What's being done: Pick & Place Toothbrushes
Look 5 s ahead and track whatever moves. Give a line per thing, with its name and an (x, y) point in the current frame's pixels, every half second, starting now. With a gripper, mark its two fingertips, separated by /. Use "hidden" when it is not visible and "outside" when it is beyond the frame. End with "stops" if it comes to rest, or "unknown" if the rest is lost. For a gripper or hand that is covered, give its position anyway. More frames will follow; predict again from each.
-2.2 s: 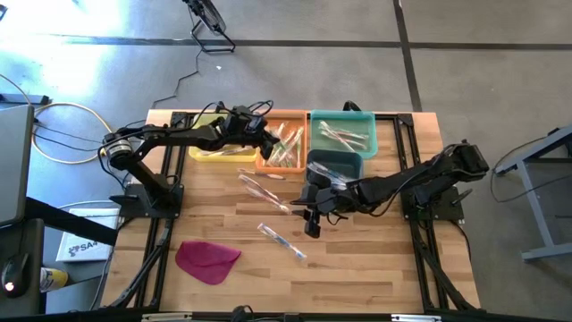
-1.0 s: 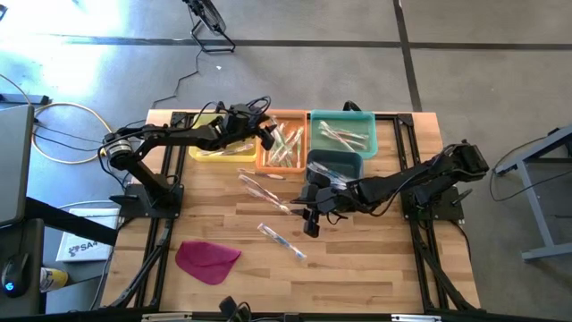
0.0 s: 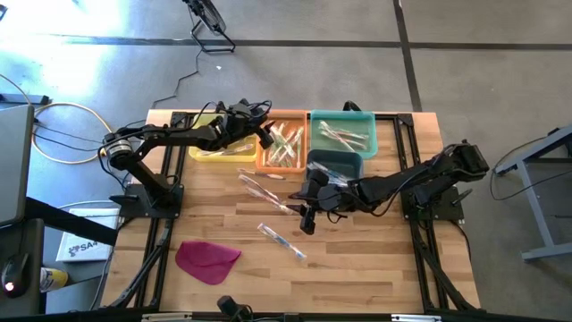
robot's left gripper: (269, 112)/(275, 121) (276, 122)/(281, 131) (278, 129)/(281, 138) (263, 141)/(266, 150) (259, 169)/(260, 180) (249, 184)/(247, 197) (241, 183)/(238, 196) stops
robot's right gripper: (287, 206)/(289, 198) (287, 205)/(289, 197) (287, 199)/(290, 192) (287, 194)/(290, 188) (288, 195)/(291, 188) (288, 197)/(290, 189) (286, 197)/(288, 189) (286, 197)/(288, 189) (284, 206)/(286, 198) (281, 225)/(283, 217) (288, 247)/(289, 240)

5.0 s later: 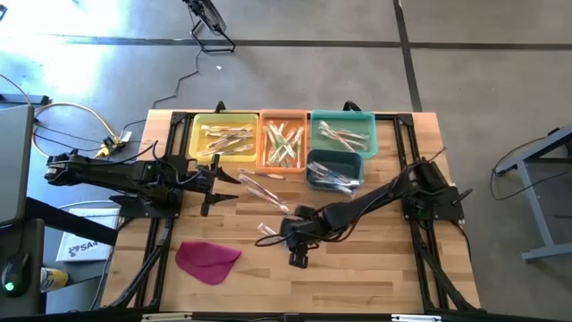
blue wrapped toothbrush: (282, 241) (282, 241) (282, 241) (281, 238) (280, 236) (278, 233) (277, 228) (276, 225) stops
robot's right gripper: (288, 247)/(289, 240) (288, 246)/(289, 239) (286, 242)/(288, 235) (285, 244)/(287, 238) (284, 237)/(287, 230) (283, 231)/(286, 225) (281, 226)/(284, 220) (279, 222)/(283, 216) (280, 220)/(282, 218) stops

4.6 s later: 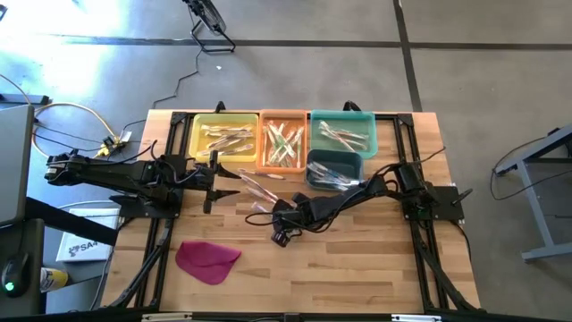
blue wrapped toothbrush: (276, 220) (276, 221) (276, 221) (284, 221) (292, 220) (299, 220) stops
robot's right gripper: (280, 220)/(280, 220) (280, 221)/(280, 221) (279, 218)/(279, 218) (280, 211)/(280, 211) (285, 204)/(285, 204) (289, 203)/(289, 202) (299, 212)/(299, 212) (300, 210)/(300, 210) (304, 211)/(304, 211) (304, 216)/(304, 209) (300, 222)/(300, 210)

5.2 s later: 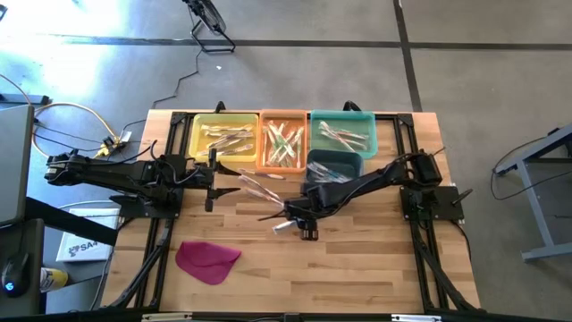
blue wrapped toothbrush: (299, 221) (299, 221) (299, 221) (299, 219) (300, 216) (299, 214) (297, 209) (295, 204) (305, 196) (319, 186) (331, 179)
robot's right gripper: (302, 222)/(303, 211) (304, 225)/(304, 213) (302, 224)/(303, 213) (302, 224)/(303, 216) (302, 221)/(302, 219) (302, 221)/(303, 219) (298, 219)/(298, 219) (296, 210)/(296, 210) (299, 191)/(299, 191) (321, 178)/(321, 178) (337, 167)/(337, 167)

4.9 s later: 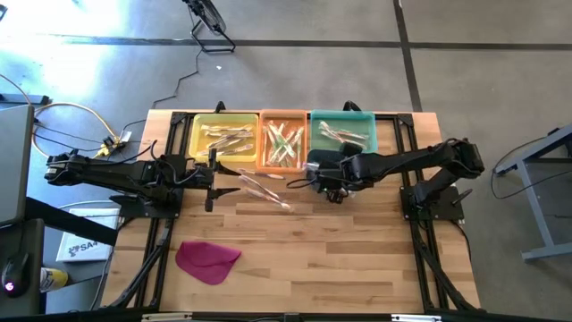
robot's right gripper: (335, 169)/(335, 169) (341, 165)/(341, 165) (343, 165)/(343, 165) (340, 164)/(340, 164) (337, 168)/(340, 163) (335, 165)/(336, 163) (316, 174)/(316, 174) (284, 183)/(284, 182) (271, 194)/(271, 193) (271, 191)/(271, 191) (276, 188)/(277, 187)

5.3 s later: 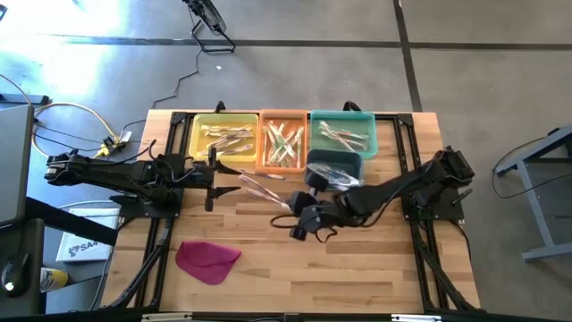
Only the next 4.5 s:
robot's left gripper: (242, 174)/(241, 187) (244, 176)/(243, 189) (246, 177)/(246, 189) (262, 186)/(260, 198) (266, 196)/(264, 207) (262, 196)/(261, 207) (262, 191)/(263, 201) (263, 193)/(263, 203) (263, 196)/(263, 204) (261, 209)/(261, 211)
robot's right gripper: (287, 200)/(287, 200) (291, 201)/(291, 201) (300, 196)/(300, 195) (311, 192)/(311, 192) (311, 198)/(311, 198) stops

